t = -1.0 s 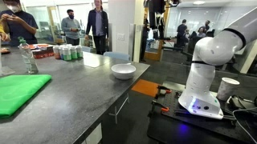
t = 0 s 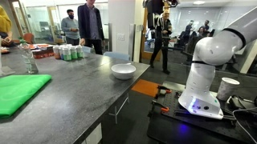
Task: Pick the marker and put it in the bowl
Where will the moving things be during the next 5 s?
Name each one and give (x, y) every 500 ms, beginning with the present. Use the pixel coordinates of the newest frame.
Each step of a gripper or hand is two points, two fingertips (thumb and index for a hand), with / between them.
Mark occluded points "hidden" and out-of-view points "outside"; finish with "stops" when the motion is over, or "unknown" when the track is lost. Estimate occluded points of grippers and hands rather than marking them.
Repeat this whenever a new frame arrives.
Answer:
small pink drink can: (69, 50) (69, 50) (69, 50) (69, 50) (69, 50) (69, 50) (69, 50) (69, 50) (69, 50) (84, 40) (108, 31)
hand, yellow sleeve on the left: (10, 40)/(6, 43) outside outside (2, 17)/(1, 14) (16, 37)/(19, 38) (16, 38)/(19, 39) (17, 38)/(20, 39) (22, 39)/(25, 40) (36, 41)/(40, 43) (44, 46)/(48, 48) (45, 47)/(49, 48)
hand, navy sleeve on the right: (84, 43)/(82, 45) (82, 43)/(80, 45) (81, 44)/(79, 46) (84, 44)/(82, 46) (87, 47)/(85, 49) (88, 49)/(86, 51) (87, 47)/(85, 50) (82, 43)/(79, 45) (75, 44)/(69, 45) (85, 35)/(80, 38) (108, 27)/(106, 29)
gripper: (159, 39)/(153, 39) (147, 41)/(142, 43) (139, 48)/(139, 51) (133, 52)/(135, 56) (132, 52)/(134, 56) (125, 54)/(129, 58) (120, 59)/(126, 63) (120, 61)/(125, 64) (119, 64)/(122, 67) (120, 65)/(121, 66) (119, 62)/(120, 62)

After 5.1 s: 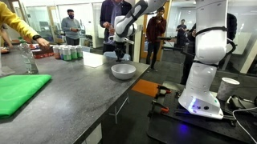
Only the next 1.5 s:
hand, yellow sleeve on the left: (45, 47)/(49, 48) (33, 32)/(36, 33) outside outside

